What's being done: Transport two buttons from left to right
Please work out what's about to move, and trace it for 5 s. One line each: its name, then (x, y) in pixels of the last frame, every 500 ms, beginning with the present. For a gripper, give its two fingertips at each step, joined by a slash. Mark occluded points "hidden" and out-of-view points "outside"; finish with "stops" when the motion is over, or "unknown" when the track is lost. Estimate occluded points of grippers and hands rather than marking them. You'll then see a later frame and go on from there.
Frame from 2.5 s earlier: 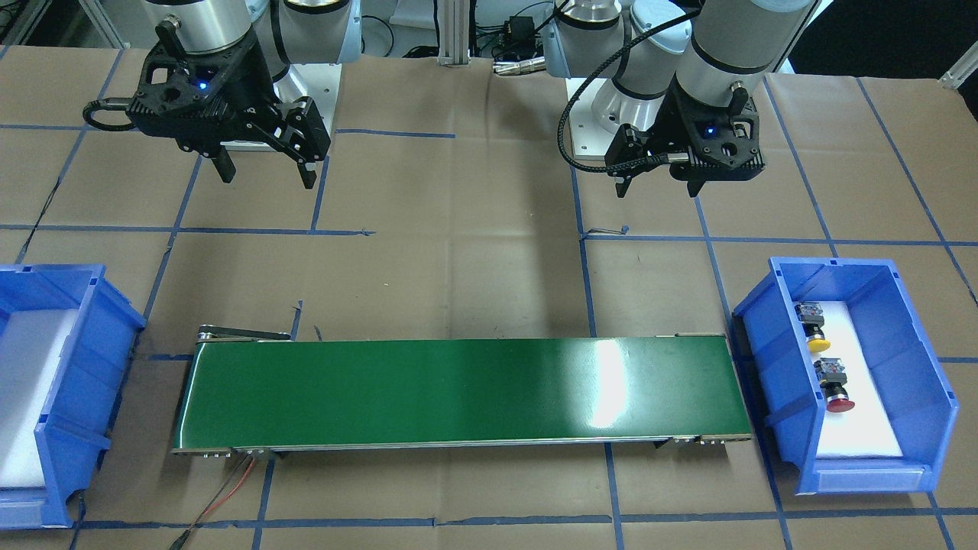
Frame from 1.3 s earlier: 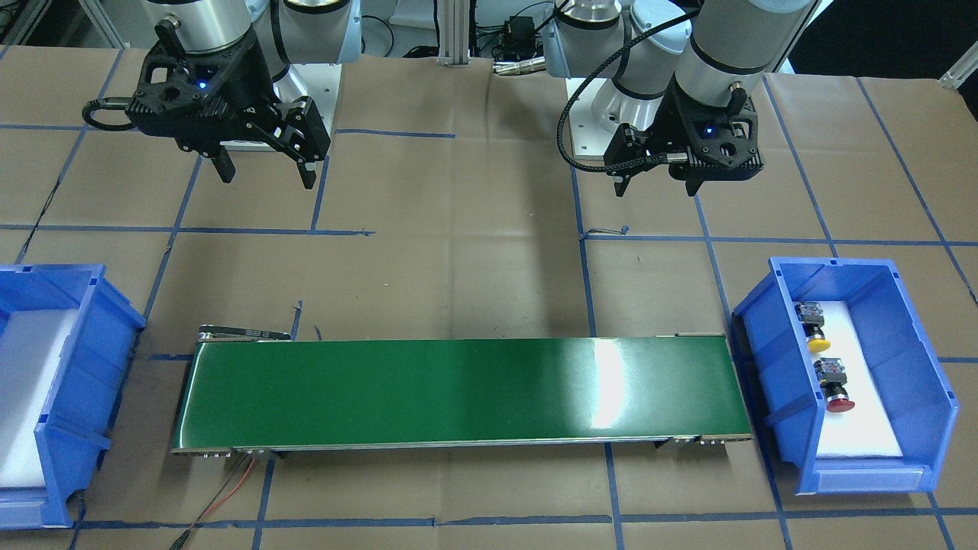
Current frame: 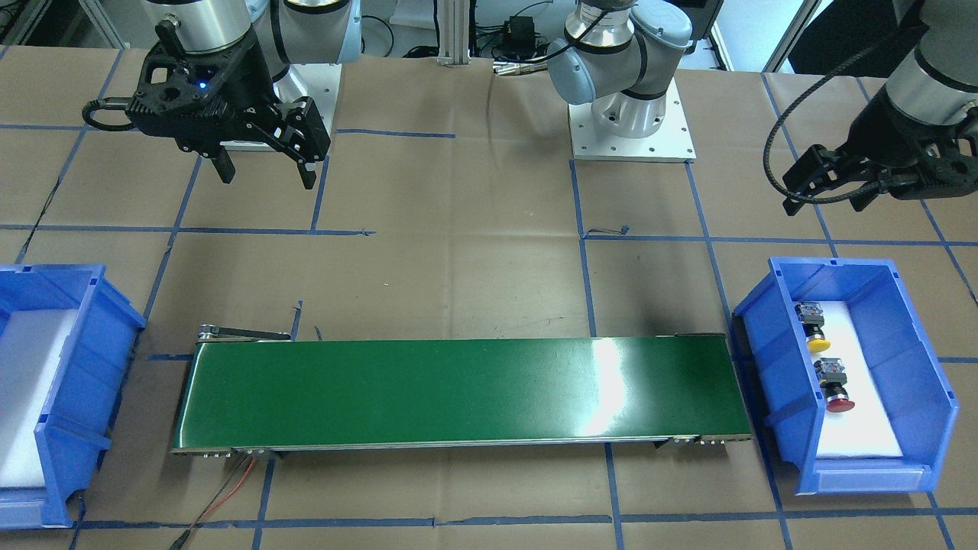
yellow push button: (813, 327) (813, 327) (813, 327) (813, 327) (813, 327) (813, 327) (813, 327) (821, 323) (851, 310) (880, 297) (883, 303)
robot's left gripper: (850, 207)/(788, 210) (923, 233)/(864, 236) (931, 277)/(872, 278) (896, 298)/(839, 298) (864, 309)/(811, 309) (842, 313)/(792, 312) (832, 319)/(783, 318) (827, 322)/(785, 321) (820, 324)/(799, 323) (857, 311)/(834, 311) (928, 268)/(901, 267)

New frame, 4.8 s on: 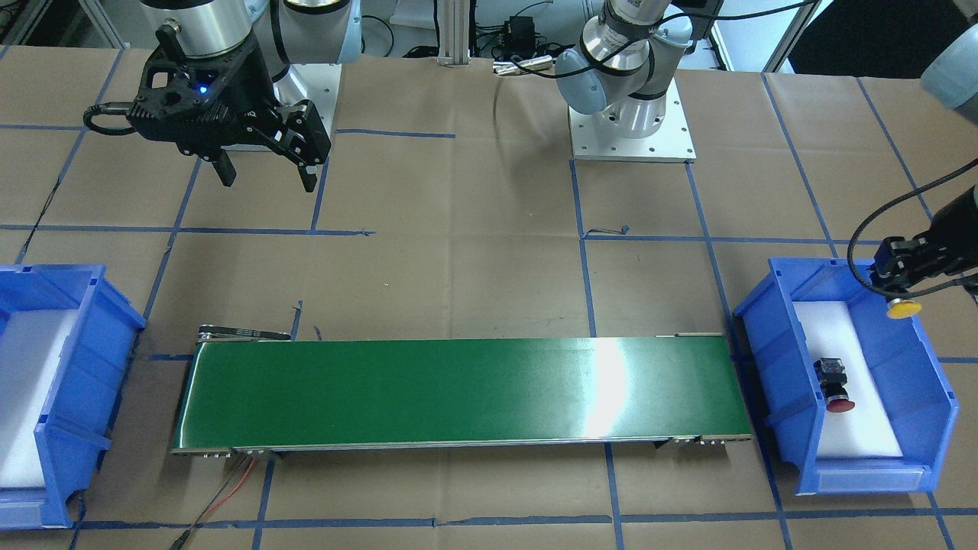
yellow push button: (895, 290) (870, 317) (843, 343) (769, 358) (694, 373) (656, 383) (650, 389) (644, 388) (635, 387) (623, 387) (607, 387)
robot's left gripper: (898, 285)/(873, 285) (921, 282)/(893, 280) (860, 330)/(829, 329) (729, 347)/(699, 348) (674, 370)/(646, 371) (664, 377)/(638, 378) (663, 378)/(636, 379) (685, 375)/(628, 377) (714, 357)/(646, 360) (748, 304)/(674, 306) (861, 298)/(790, 301)

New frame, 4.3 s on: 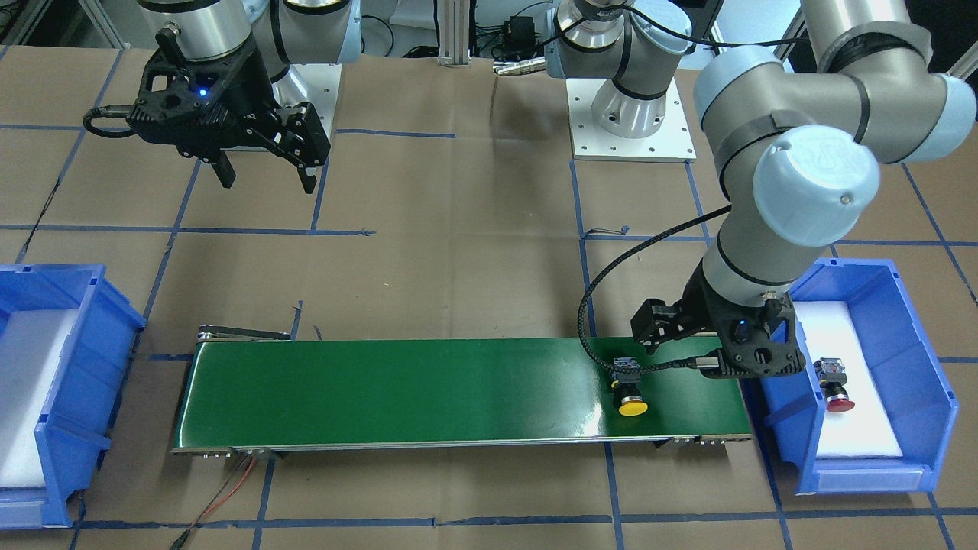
yellow push button: (628, 387) (612, 387) (596, 388) (580, 388) (563, 388) (547, 388) (532, 388) (518, 389) (504, 389) (489, 390) (474, 390)
robot's left gripper: (734, 317)/(661, 319) (818, 298)/(746, 301) (950, 297)/(880, 299) outside/(939, 321) (962, 357)/(894, 355) (928, 375)/(864, 374) (908, 384)/(852, 384) (886, 387)/(832, 387) (869, 386)/(816, 386) (857, 383)/(808, 383) (852, 382)/(808, 382)

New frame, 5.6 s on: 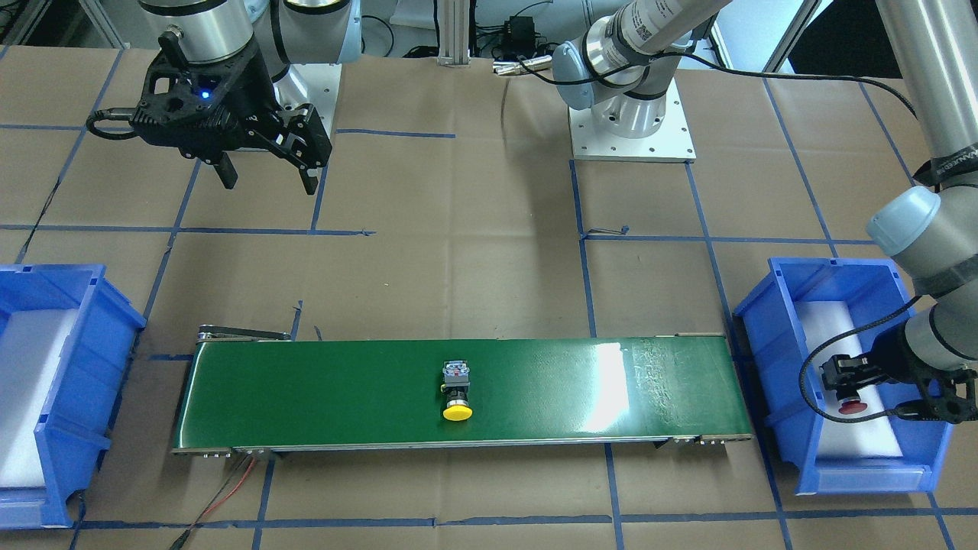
yellow push button: (455, 391) (440, 391) (425, 391) (409, 391) (392, 392) (376, 392) (359, 393) (343, 393) (328, 394) (314, 394) (274, 389)
red push button: (845, 385) (819, 372) (792, 359) (766, 346) (737, 354) (708, 363) (678, 373) (662, 374) (649, 374) (636, 374) (621, 375)
robot's left gripper: (851, 385)/(826, 385) (895, 363)/(868, 362) (913, 328)/(882, 327) (790, 337)/(758, 338) (721, 358)/(692, 360) (702, 367)/(675, 368) (696, 365)/(668, 366) (728, 367)/(667, 370) (764, 335)/(695, 340) (734, 258)/(664, 266) (703, 212)/(635, 217)
robot's right gripper: (307, 187)/(232, 181) (307, 187)/(232, 181) (307, 187)/(232, 181) (307, 187)/(232, 181) (307, 189)/(231, 183) (308, 218)/(233, 212) (325, 305)/(253, 301) (336, 384)/(269, 381) (334, 400)/(270, 395) (332, 404)/(270, 398) (324, 403)/(270, 397)

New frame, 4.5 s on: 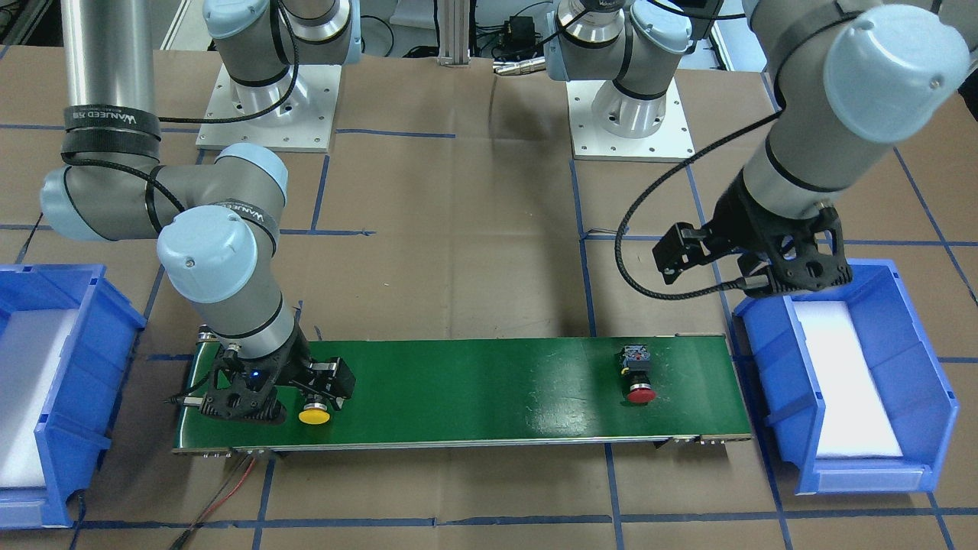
yellow push button: (316, 394) (276, 390) (236, 385) (196, 381) hidden hidden hidden hidden (39, 357) stops
red push button: (637, 374) (622, 375) (606, 375) (591, 376) (578, 376) (564, 376) (551, 376) (538, 376) (527, 376) (516, 377) (499, 377)
robot's left gripper: (737, 261)/(667, 269) (704, 212)/(635, 218) stops
robot's right gripper: (332, 404)/(269, 398) (325, 403)/(271, 397) (298, 405)/(270, 402) (226, 396)/(193, 394) (9, 337)/outside outside outside (21, 366)/outside (42, 364)/(13, 366) (46, 362)/(12, 364) (46, 359)/outside

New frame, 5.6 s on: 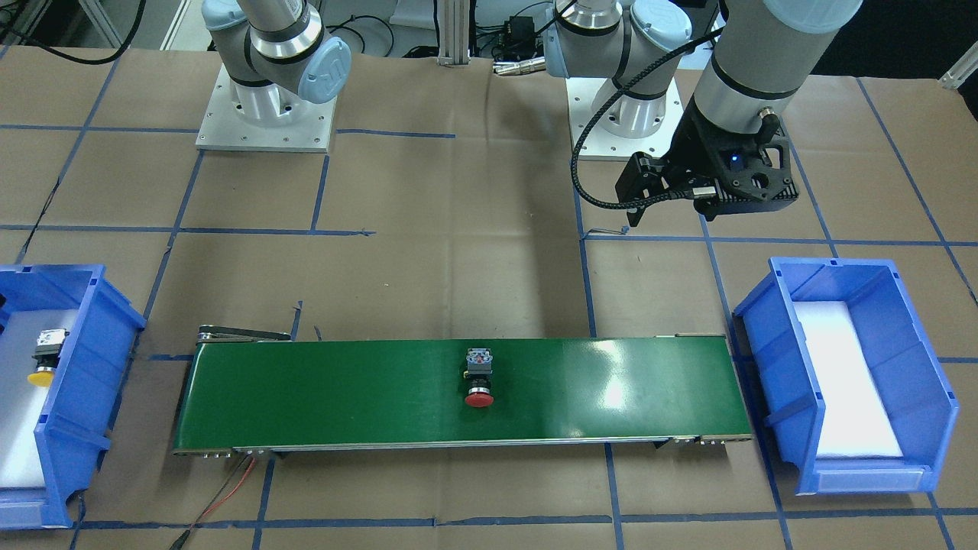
red push button: (478, 377) (464, 378) (450, 379) (435, 379) (418, 379) (404, 379) (387, 380) (371, 381) (357, 382) (345, 383) (341, 387)
robot's right gripper: outside (4, 304)/outside (194, 294)/(103, 292) (342, 314)/(262, 316) (365, 328)/(294, 324) (362, 342)/(294, 337) (361, 367)/(294, 361) (367, 378)/(303, 371) (374, 373)/(313, 365) (369, 374)/(321, 368) (348, 382)/(320, 380)

